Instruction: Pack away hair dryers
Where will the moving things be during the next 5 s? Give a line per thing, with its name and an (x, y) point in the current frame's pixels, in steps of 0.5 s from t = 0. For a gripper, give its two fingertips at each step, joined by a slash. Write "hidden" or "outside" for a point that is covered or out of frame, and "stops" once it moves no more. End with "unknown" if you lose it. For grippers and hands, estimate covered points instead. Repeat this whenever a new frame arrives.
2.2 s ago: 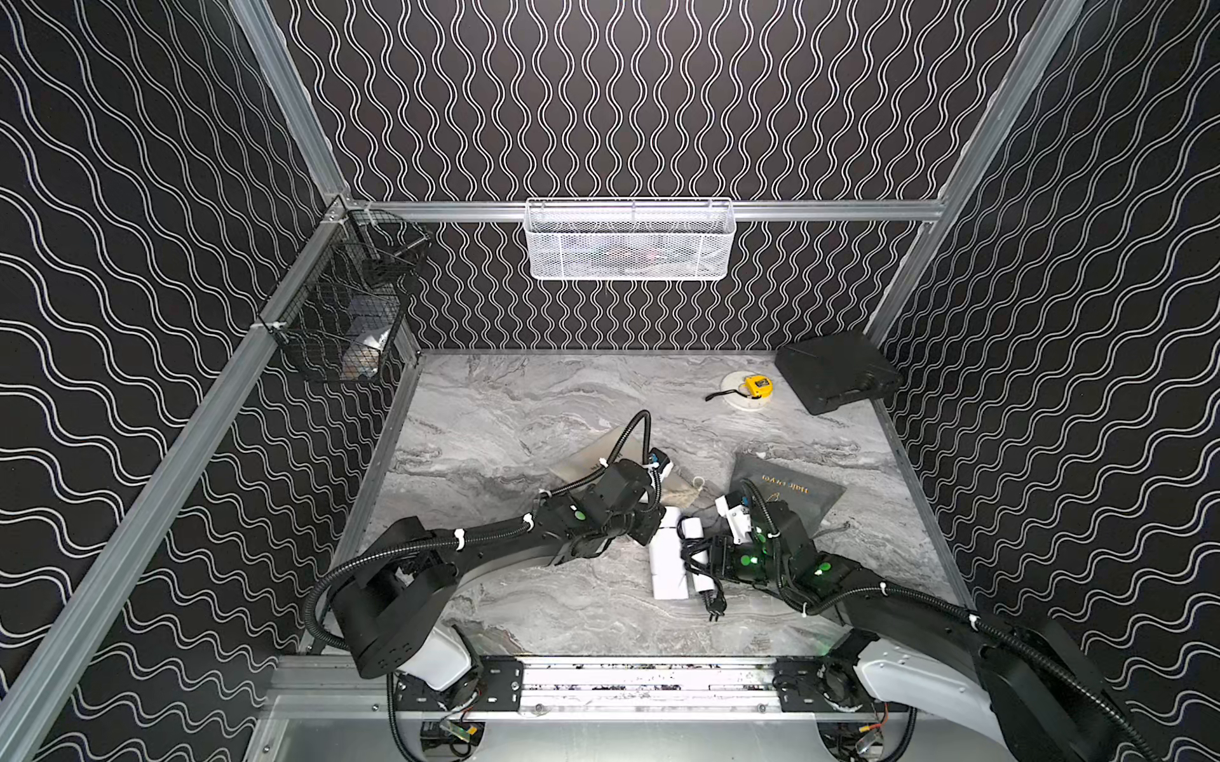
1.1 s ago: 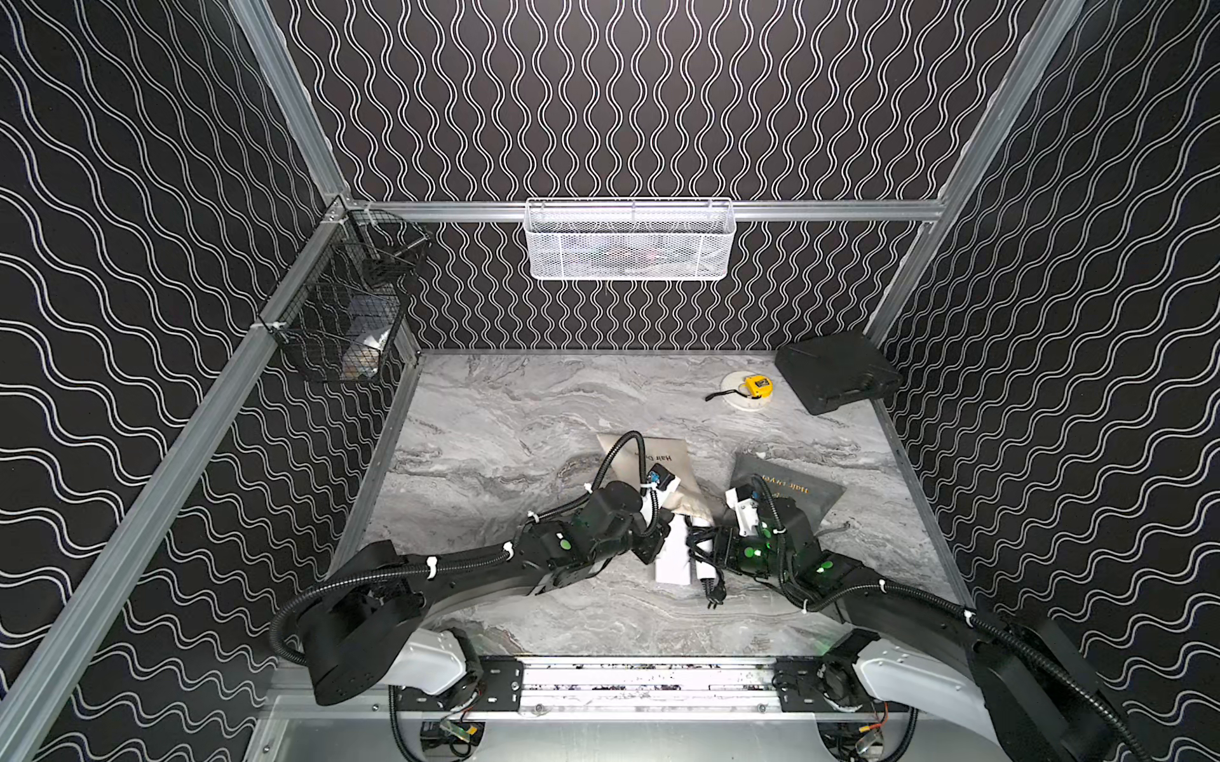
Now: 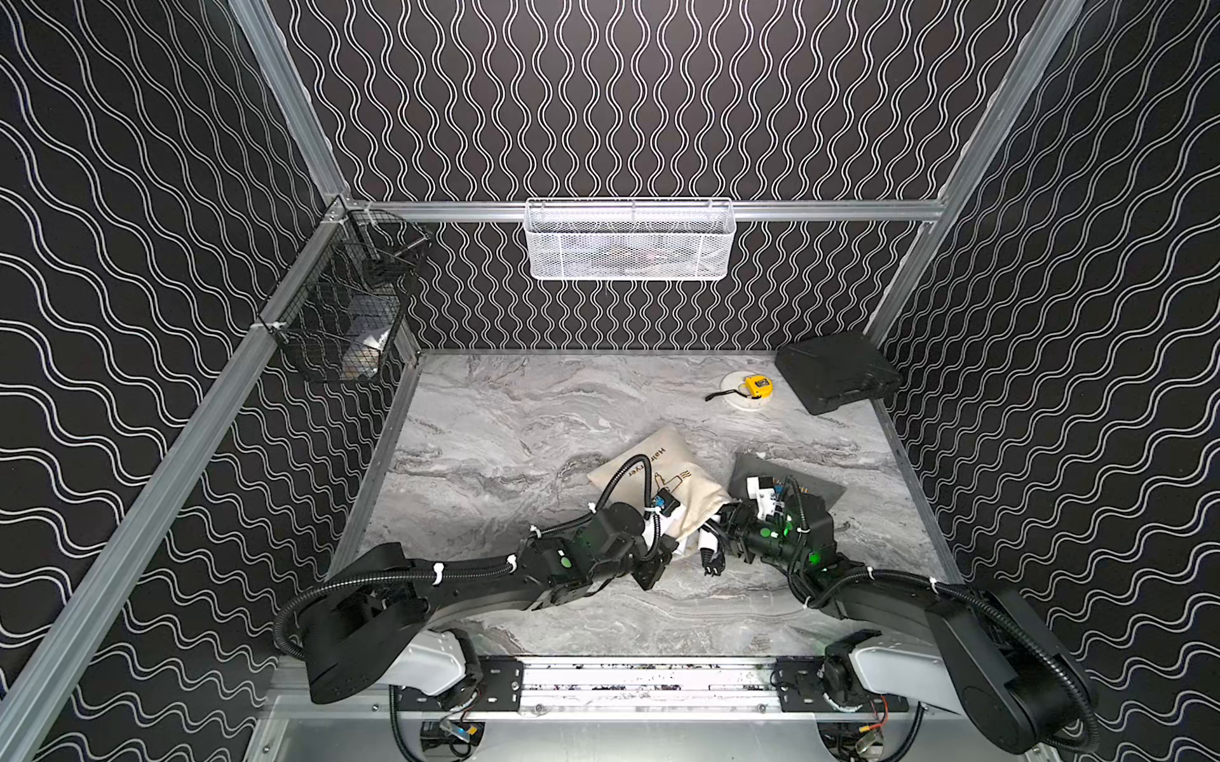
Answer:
white hair dryer: (696, 531) (694, 523) (691, 521) (689, 517) hidden hidden hidden hidden hidden hidden (648, 479)
beige drawstring bag: (663, 482) (675, 487) (674, 493) (660, 482) (651, 472) (646, 464) (646, 459) (644, 465) (644, 476) stops
robot's left gripper: (676, 545)/(677, 546) (695, 547)/(696, 548) (710, 539)/(711, 540) (700, 544)/(701, 546) (689, 538)/(690, 539) (684, 537)/(685, 538) (685, 530)/(686, 531) (669, 512)/(670, 513) (655, 503)/(656, 504) (640, 496)/(641, 497) (637, 495)/(639, 496)
robot's right gripper: (699, 512)/(703, 521) (700, 508)/(704, 518) (691, 516)/(693, 525) (690, 498)/(690, 507) (679, 475)/(679, 485) (660, 471)/(661, 481) (655, 462)/(657, 472) (652, 467)/(654, 478) (646, 466)/(651, 483) (648, 464)/(655, 488) (675, 457)/(685, 485)

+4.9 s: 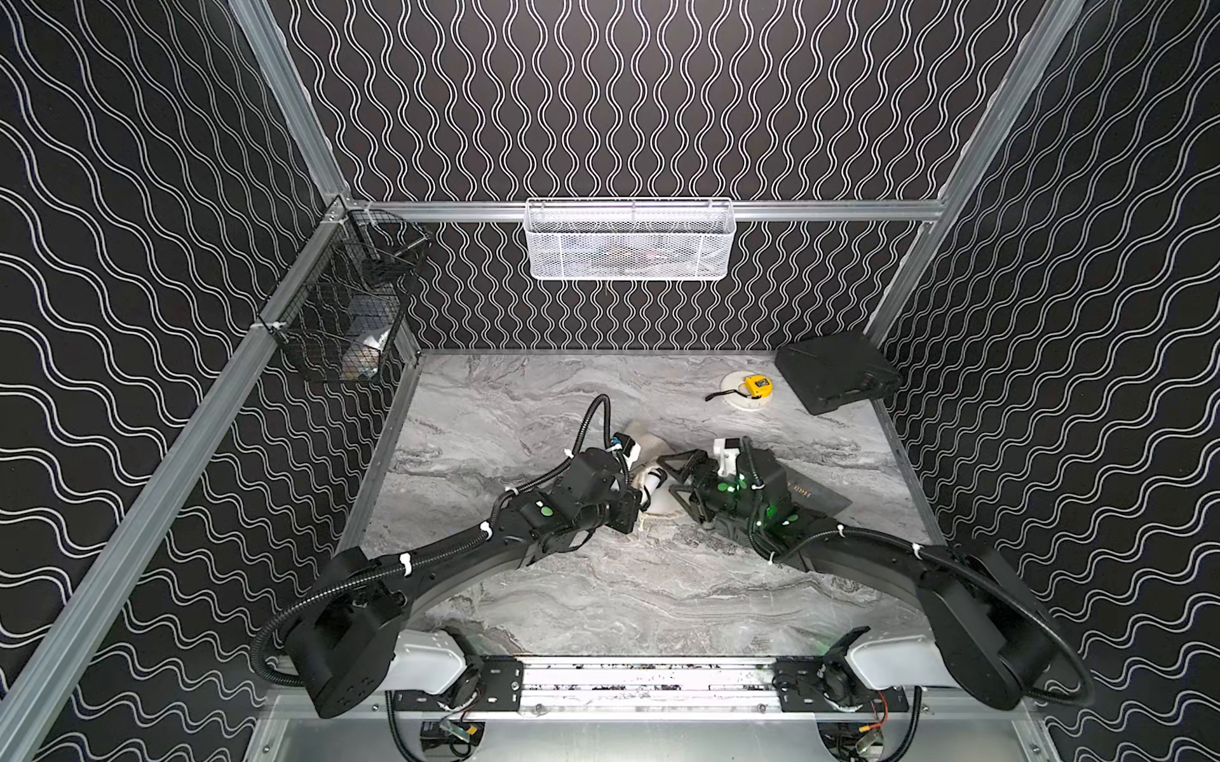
robot's left gripper: (638, 495)/(640, 496) (637, 497)/(638, 497) (637, 502)/(638, 503) (639, 504)/(640, 505) (639, 506)/(641, 507) (640, 507)/(641, 507) (642, 510)/(643, 511) (632, 510)/(657, 526) (613, 553)/(622, 559) (627, 561)/(640, 571) (633, 563)/(649, 578)
robot's right gripper: (659, 460)/(670, 487) (710, 462)/(721, 493) (696, 471)/(709, 500) (691, 470)/(700, 490) (686, 463)/(693, 477) (690, 467)/(693, 472) (695, 468)/(696, 470) (703, 476)/(703, 477) (709, 469)/(709, 471) stops

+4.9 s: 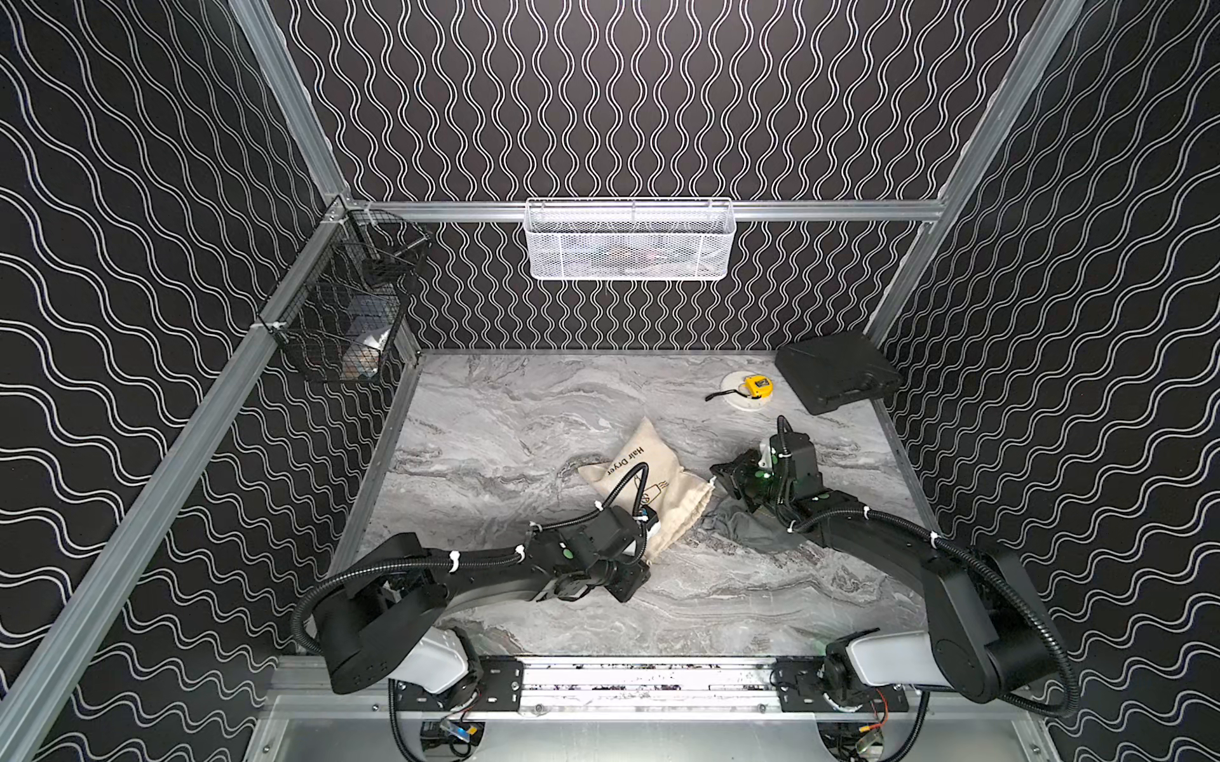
beige drawstring bag: (648, 488) (648, 484) (648, 484) (650, 484) (653, 482) (658, 472) (658, 455) (654, 455) (665, 466) stops
robot's left gripper: (633, 563)/(649, 578) (635, 560)/(653, 578) (639, 551)/(657, 569) (647, 558)/(648, 559) (646, 548)/(647, 549) (612, 509)/(613, 510) (569, 486)/(570, 486) (525, 478)/(526, 478) (509, 477)/(510, 476) (613, 520)/(630, 522) (673, 552)/(689, 556)
robot's right gripper: (713, 468)/(713, 469) (714, 468)/(715, 469) (716, 467)/(716, 468) (718, 465)/(719, 466) (723, 463)/(723, 464) (740, 458)/(741, 459) (752, 465)/(752, 467) (767, 477)/(768, 479) (775, 481)/(775, 482) (760, 465)/(760, 466) (748, 421)/(748, 422)

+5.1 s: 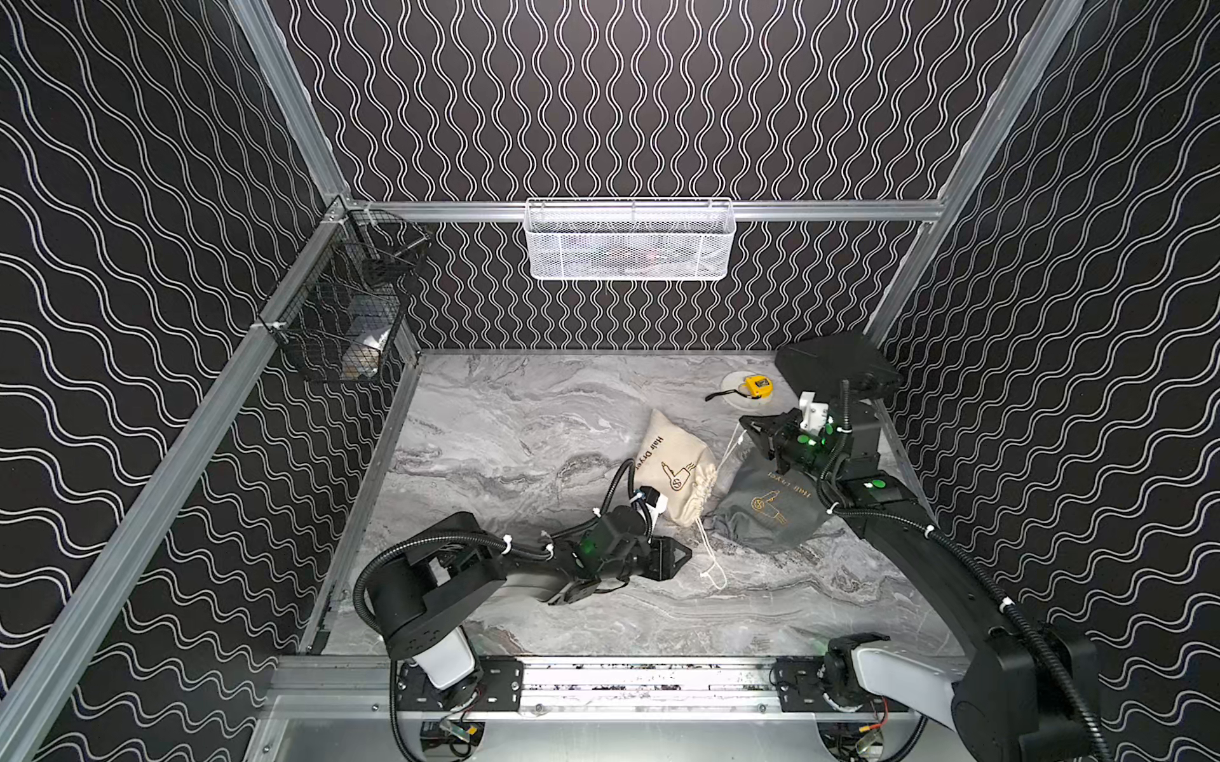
robot's left gripper: (675, 551)/(691, 555) (685, 550)/(702, 553) (691, 546)/(710, 549) (683, 531)/(704, 534) (687, 525)/(702, 527) (677, 524)/(678, 524) (616, 496)/(617, 496) (566, 482)/(567, 482) (558, 480)/(559, 480) (564, 482)/(566, 481) (533, 485)/(580, 483)
robot's right gripper: (742, 419)/(742, 420) (724, 412)/(724, 413) (723, 404)/(723, 405) (721, 406)/(721, 407) (722, 404)/(722, 406) (741, 404)/(742, 405) (780, 420)/(780, 421) (781, 452)/(781, 453) (741, 460)/(741, 461) (702, 452)/(703, 453) (711, 435)/(740, 459)

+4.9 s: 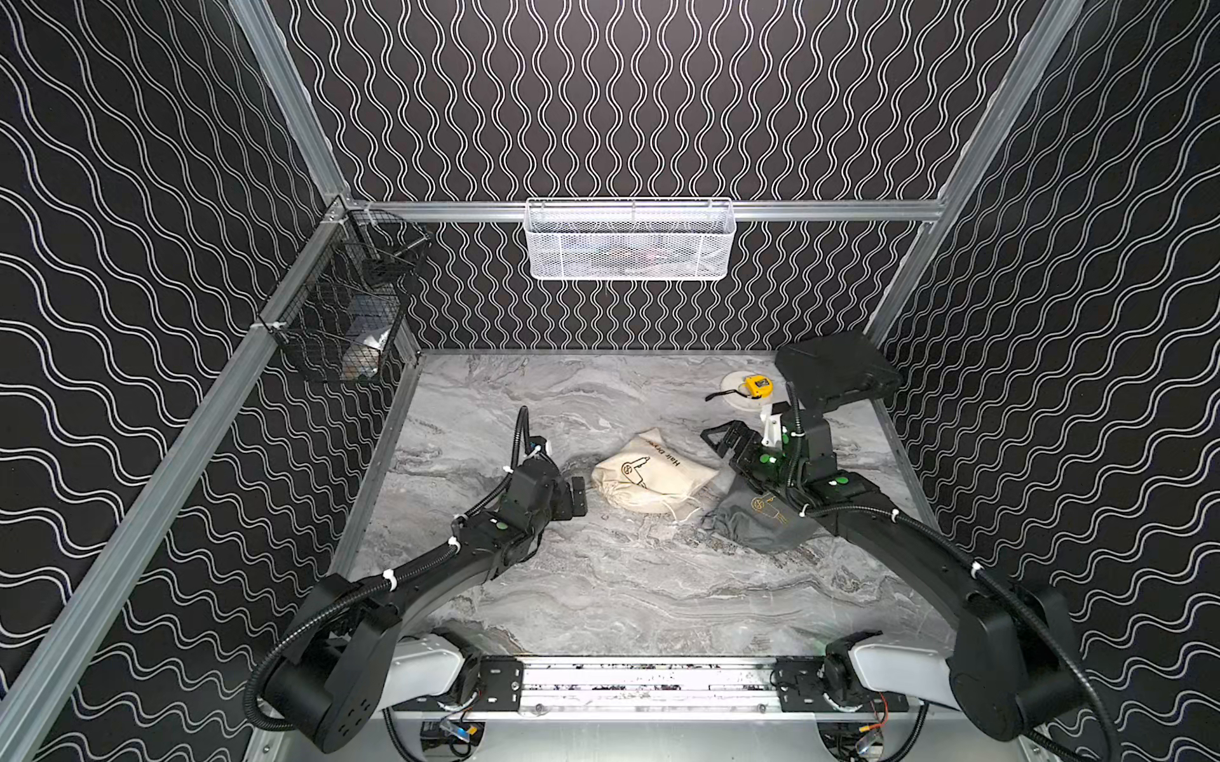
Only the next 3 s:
robot's left gripper: (537, 485)/(583, 483) (520, 481)/(568, 477) (513, 477)/(563, 474) (512, 454)/(561, 456) (478, 447)/(526, 449) (484, 456)/(528, 459) (489, 455)/(533, 459)
robot's right gripper: (703, 434)/(729, 461) (762, 460)/(810, 472) (806, 477)/(852, 496) (785, 441)/(830, 451) (785, 449)/(830, 460) stops

